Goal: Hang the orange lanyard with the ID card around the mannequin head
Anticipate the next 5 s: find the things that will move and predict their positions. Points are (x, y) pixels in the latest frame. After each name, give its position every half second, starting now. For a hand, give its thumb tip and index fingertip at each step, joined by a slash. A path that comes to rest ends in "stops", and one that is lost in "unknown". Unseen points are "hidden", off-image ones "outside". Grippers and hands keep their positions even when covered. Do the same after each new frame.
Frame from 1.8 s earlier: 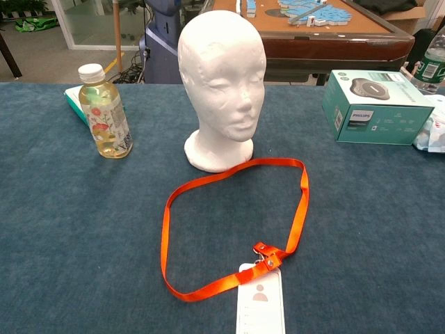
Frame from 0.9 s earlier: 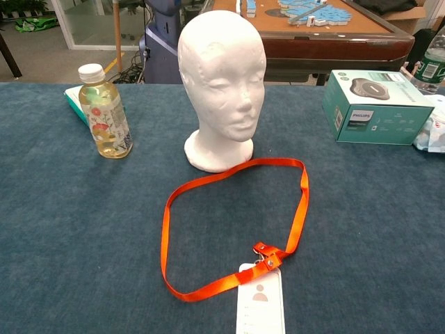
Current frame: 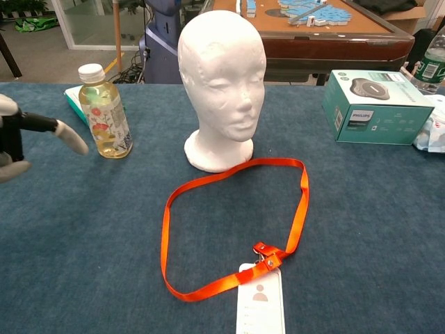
orange lanyard with ID card: (242, 250) (242, 250) (242, 250) (242, 250) (241, 250) (235, 249) (220, 250) (213, 249) stops
left robot hand: (29, 164)/(86, 152) (113, 184)/(160, 177) (132, 196)/(172, 193) (147, 207)/(180, 208) (141, 215)/(169, 219) (121, 215)/(147, 220) (79, 210)/(104, 215) (65, 206)/(94, 210) (67, 191)/(105, 191) (57, 176)/(98, 175) (48, 175)/(90, 173)
right robot hand: outside outside outside outside outside outside outside outside (420, 129)/(373, 128) (339, 156)/(295, 163) (317, 189)/(283, 197)

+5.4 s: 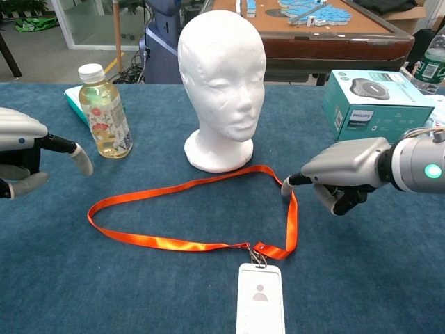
orange lanyard with ID card: (213, 248) (221, 250) (239, 253) stops
left robot hand: (48, 175)/(90, 174) (48, 180)/(90, 178) (49, 185)/(92, 184) (49, 187)/(92, 182) (53, 191)/(95, 165) (110, 175)/(127, 157) (147, 185)/(156, 159) (157, 194)/(156, 177) (144, 199)/(152, 182) (143, 203)/(148, 189) (143, 201)/(144, 193)
right robot hand: (316, 186)/(284, 195) (345, 190)/(312, 198) (379, 191)/(341, 198) (366, 181)/(330, 185) (362, 151)/(340, 144) (401, 131)/(385, 106) (418, 132)/(401, 108) (422, 136)/(405, 113) (424, 139)/(407, 116) (425, 140)/(408, 117) (426, 142)/(409, 119)

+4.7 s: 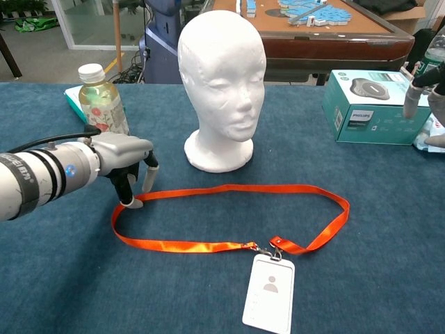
left robot hand: (142, 204)/(145, 191) (143, 199)/(143, 194) (145, 196)/(145, 192) (146, 193)/(145, 190) (146, 192)/(145, 189) (146, 192)/(145, 189) (143, 190)/(142, 186) (140, 190)/(139, 187) (139, 191)/(138, 188) (137, 191)/(136, 188) (136, 190)/(135, 186)
right robot hand: (426, 141)/(408, 118) (427, 143)/(410, 120) (410, 154)/(393, 130) (387, 161)/(372, 137) (355, 173)/(345, 151) (327, 184)/(321, 166) (305, 189)/(303, 176) (298, 194)/(297, 184) (299, 191)/(300, 185) (298, 191)/(300, 186) (295, 191)/(299, 186)

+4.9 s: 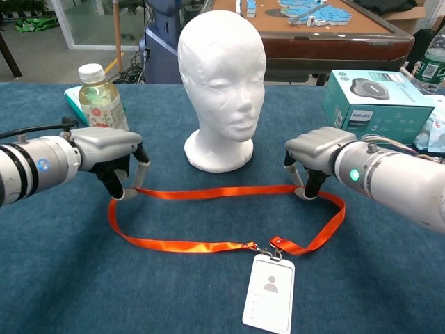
orange lanyard with ID card: (236, 253) (236, 251) (235, 226) (238, 170) (247, 132) (252, 115) (253, 105) (255, 103) (254, 101) (250, 102) (246, 104)
left robot hand: (136, 192)/(136, 189) (133, 182)/(132, 178) (134, 120)/(133, 114) (139, 26)/(137, 20) outside outside outside outside outside outside (166, 1)/(166, 0)
right robot hand: (296, 191)/(300, 186) (293, 187)/(298, 182) (302, 143)/(308, 138) (319, 80)/(327, 75) (331, 40)/(341, 34) (333, 16)/(342, 10) (342, 8)/(348, 2) (345, 8)/(350, 2) (339, 8)/(346, 3) (330, 16)/(337, 11) (321, 21)/(328, 17)

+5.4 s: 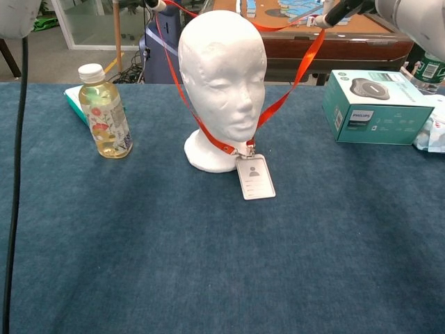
orange lanyard with ID card: (243, 106) (234, 127) (227, 150) (227, 157) stops
left robot hand: (165, 6)/(164, 1) (170, 18)/(169, 3) (170, 14)/(160, 0) outside outside outside outside outside outside outside outside
right robot hand: (316, 20)/(324, 15) (309, 37)/(319, 8) (312, 47)/(318, 0) (355, 67)/(344, 13) (412, 104)/(382, 43) (417, 164)/(378, 106) (369, 211)/(340, 156) (304, 202)/(286, 161) (284, 188)/(268, 158) (275, 175)/(259, 154) (270, 173)/(258, 156)

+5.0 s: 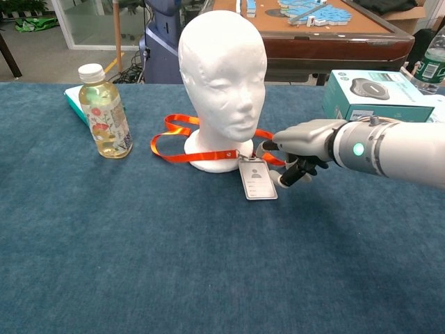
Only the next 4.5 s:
orange lanyard with ID card: (227, 157) (227, 160) (226, 167) (225, 170) (224, 173) (221, 181) (218, 188) (217, 191) stops
right robot hand: (270, 173)/(258, 156) (268, 180)/(257, 164) (271, 192)/(256, 174) (271, 193)/(256, 175) (272, 204)/(255, 186) (273, 231)/(252, 211) (283, 213)/(258, 191) (318, 175)/(291, 149) (407, 129)/(381, 92) outside

